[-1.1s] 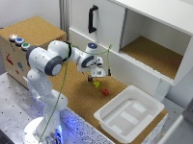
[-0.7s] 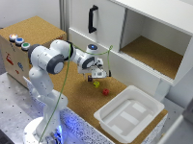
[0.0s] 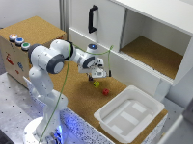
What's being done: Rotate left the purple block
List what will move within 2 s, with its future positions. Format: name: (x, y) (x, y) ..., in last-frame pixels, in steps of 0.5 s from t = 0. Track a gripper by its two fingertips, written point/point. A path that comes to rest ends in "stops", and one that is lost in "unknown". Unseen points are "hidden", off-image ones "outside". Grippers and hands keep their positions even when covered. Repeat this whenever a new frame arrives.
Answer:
purple block: (91, 78) (83, 64) (76, 58) (73, 62) (72, 69)
gripper: (94, 75)/(90, 75) (86, 59)/(82, 59) (79, 54)/(75, 55) (76, 58)/(72, 59) (75, 66)/(72, 67)

